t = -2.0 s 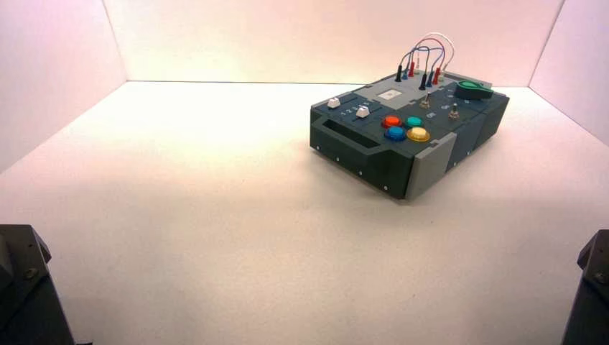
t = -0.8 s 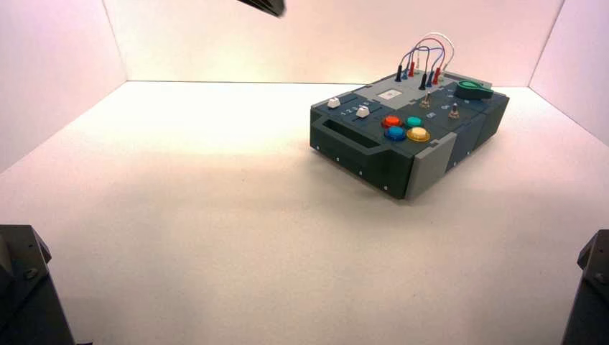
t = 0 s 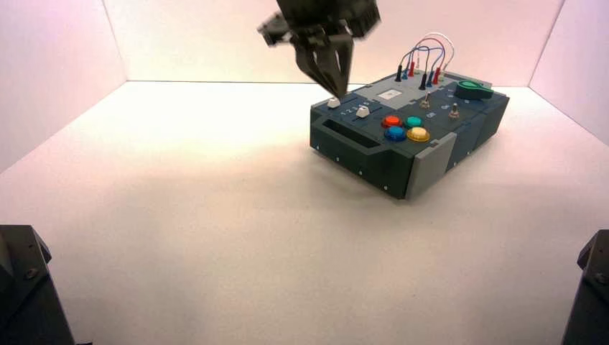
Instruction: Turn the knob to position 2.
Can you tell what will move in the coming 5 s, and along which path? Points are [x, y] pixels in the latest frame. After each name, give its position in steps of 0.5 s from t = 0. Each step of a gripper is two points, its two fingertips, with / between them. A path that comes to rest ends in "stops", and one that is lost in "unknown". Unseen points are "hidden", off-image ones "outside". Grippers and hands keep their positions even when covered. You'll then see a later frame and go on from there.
dark control box with buttons and wires: [406, 130] [406, 130] [406, 130] [403, 131] [390, 135] [375, 135] [361, 130] [356, 126] stops
green rotary knob: [472, 91] [472, 91] [472, 91] [468, 91] [458, 94] [447, 98] [433, 100] [423, 100] stops
left gripper: [339, 99]/[343, 98] [346, 123]/[350, 122] [333, 131]/[337, 130] [324, 131]/[328, 130] [306, 134]/[310, 133] [285, 131]/[289, 130] [270, 122]/[274, 121] [264, 116]/[267, 115] [263, 114]/[267, 113] [255, 95]/[259, 94] [272, 65]/[276, 65]

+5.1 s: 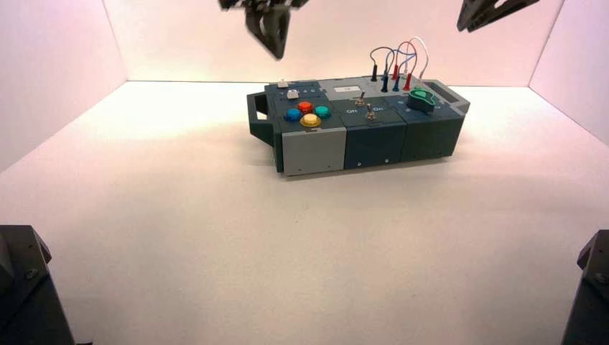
left gripper: [277, 59]/[281, 59] [277, 2]/[280, 2] outside outside outside outside outside outside outside outside outside
right gripper: [459, 30]/[469, 31] [450, 60]/[457, 60] [441, 80]/[444, 81] [426, 100]/[429, 101] [420, 109]/[424, 110] [428, 108]/[432, 109] [436, 105]/[440, 106] [445, 99]/[449, 99] [442, 97]/[446, 97] [439, 97]/[443, 97] [437, 95]/[441, 95]

